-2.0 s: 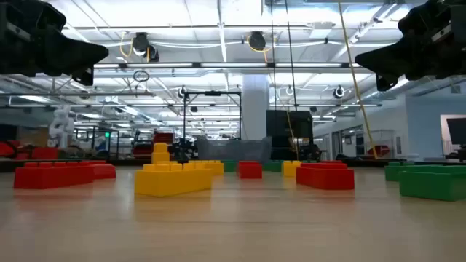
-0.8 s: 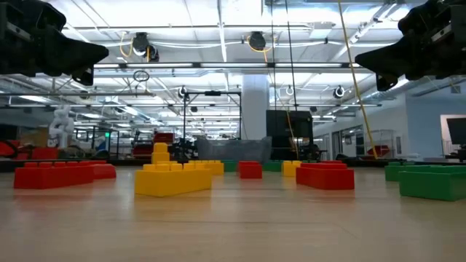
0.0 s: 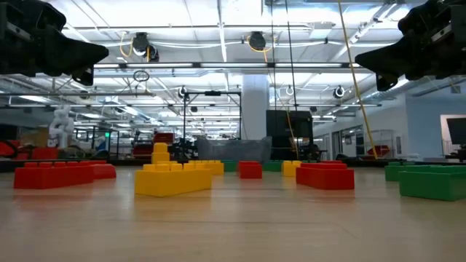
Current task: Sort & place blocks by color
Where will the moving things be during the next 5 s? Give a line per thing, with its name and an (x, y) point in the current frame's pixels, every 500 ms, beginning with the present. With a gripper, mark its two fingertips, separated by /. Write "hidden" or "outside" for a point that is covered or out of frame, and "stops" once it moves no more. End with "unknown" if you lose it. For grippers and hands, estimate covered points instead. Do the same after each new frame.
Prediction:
robot's left gripper: (107, 51)/(106, 50) (107, 51)/(106, 50) (107, 51)/(106, 50) (111, 51)/(110, 51) (111, 37)/(110, 37) (111, 27)/(110, 26) (115, 25)/(114, 24) (150, 13)/(150, 13) (180, 51)/(180, 51) (186, 42)/(186, 41) (182, 50)/(182, 50)
robot's right gripper: (359, 69)/(359, 69) (359, 69)/(359, 69) (358, 67)/(358, 67) (358, 63)/(358, 63) (358, 14)/(356, 18) (317, 3)/(317, 10) (301, 55)/(308, 61) (320, 118)/(333, 119) (336, 153)/(352, 151) (328, 159)/(344, 157) (332, 171)/(344, 168)

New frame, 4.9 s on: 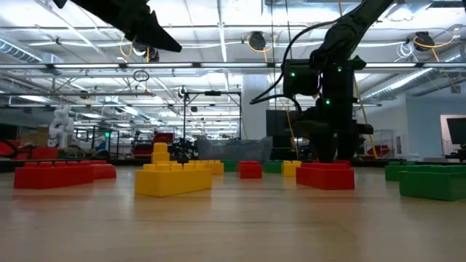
red block: (333, 167) (322, 151) (278, 124) (251, 108) hidden hidden hidden hidden hidden hidden hidden
robot's left gripper: (183, 49)/(183, 49) (177, 58)/(177, 58) (186, 42)/(186, 42) (176, 59)/(176, 59) (167, 71)/(167, 70) (169, 67)/(169, 67) stops
robot's right gripper: (332, 172)/(345, 169) (323, 149)/(329, 149) (256, 91)/(261, 93) (252, 128)/(258, 130) (246, 118)/(257, 121) (263, 114)/(268, 117) (289, 138)/(289, 137) (292, 156)/(294, 154) (294, 162)/(296, 159) (284, 156)/(285, 154) (273, 155)/(270, 149)

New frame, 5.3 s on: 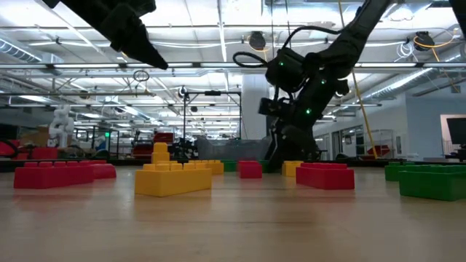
green block: (274, 167) (296, 141) (323, 114) (435, 52) hidden hidden hidden hidden hidden hidden hidden
robot's left gripper: (169, 67)/(169, 67) (167, 70)/(167, 70) (168, 69)/(168, 69) (170, 66)/(170, 66) (170, 65)/(170, 65) (168, 67)/(168, 66) (161, 72)/(161, 71) (178, 52)/(178, 51) (159, 73)/(159, 64) (164, 121)/(170, 119) (156, 140)/(171, 138)
robot's right gripper: (273, 169)/(270, 162) (280, 159)/(279, 156) (325, 112)/(322, 114) (428, 44)/(424, 60) outside outside outside outside (320, 13)/(314, 25) (302, 80)/(303, 79) (287, 73)/(293, 72)

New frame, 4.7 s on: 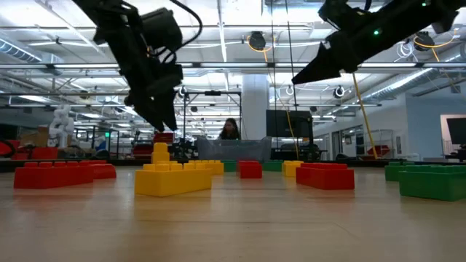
yellow block: (160, 157) (160, 157) (160, 157) (159, 156) (157, 120) (112, 42) (2, 7) hidden hidden hidden hidden
robot's left gripper: (166, 131)/(177, 130) (156, 147)/(171, 145) (155, 151)/(167, 151) (159, 151)/(164, 151) (162, 116)/(167, 114) (124, 34)/(127, 23) outside outside outside outside outside
robot's right gripper: (295, 81)/(299, 79) (288, 75)/(294, 74) (288, 76)/(294, 74) (288, 76)/(294, 74) (289, 77)/(294, 74) stops

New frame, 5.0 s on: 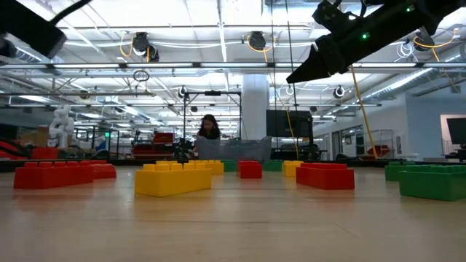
long red block: (54, 175) (54, 175) (54, 175) (54, 175) (52, 175) (44, 175) (39, 175) (42, 174) (63, 160) (109, 128) hidden
robot's left gripper: outside outside (28, 106)/(27, 107) (72, 133)/(88, 131) (67, 162)/(88, 162) (65, 156)/(87, 156) (40, 152)/(63, 156) (32, 174)/(56, 179) (33, 186)/(57, 190) (77, 159)/(85, 160) (192, 91)/(200, 92)

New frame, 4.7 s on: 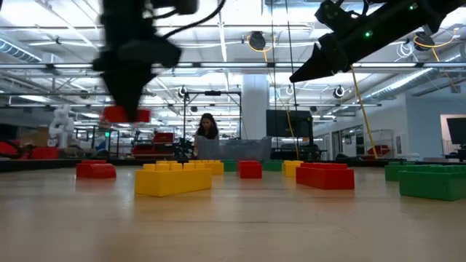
rounded red block: (96, 170) (96, 170) (96, 170) (96, 170) (96, 170) (96, 170) (96, 170) (96, 170) (96, 170) (101, 166) (137, 142)
robot's left gripper: (128, 122)/(134, 123) (208, 96)/(216, 96) (215, 129)/(223, 128) (214, 128)/(227, 125) (190, 119)/(202, 114) (140, 113)/(131, 111) (95, 151)/(69, 154) (111, 156)/(83, 160) (106, 167)/(77, 173) (106, 170)/(89, 174) (156, 131)/(149, 134)

